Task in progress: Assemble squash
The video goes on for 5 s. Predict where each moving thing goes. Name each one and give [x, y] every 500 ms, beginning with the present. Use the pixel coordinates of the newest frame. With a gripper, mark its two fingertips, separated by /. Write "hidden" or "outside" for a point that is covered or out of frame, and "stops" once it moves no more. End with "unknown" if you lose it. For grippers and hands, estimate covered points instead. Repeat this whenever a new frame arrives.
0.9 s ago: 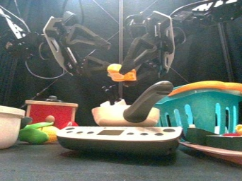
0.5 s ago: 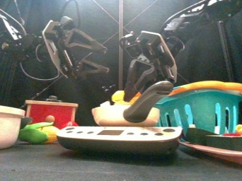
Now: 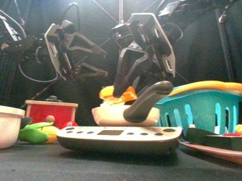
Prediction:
orange toy squash half: [118, 95] [116, 97] [116, 102] [115, 104] [114, 104] [114, 104] [113, 105] [113, 105] [113, 105] [113, 105] [110, 105]
right gripper: [116, 97]/[124, 101] [115, 99]/[123, 103] [115, 106]/[123, 108] [114, 107]/[122, 109] [113, 108]/[122, 110] [112, 108]/[123, 110] [111, 107]/[127, 111] [112, 104]/[127, 109] [116, 95]/[127, 104] [121, 102]/[124, 104] [121, 105]/[124, 106]

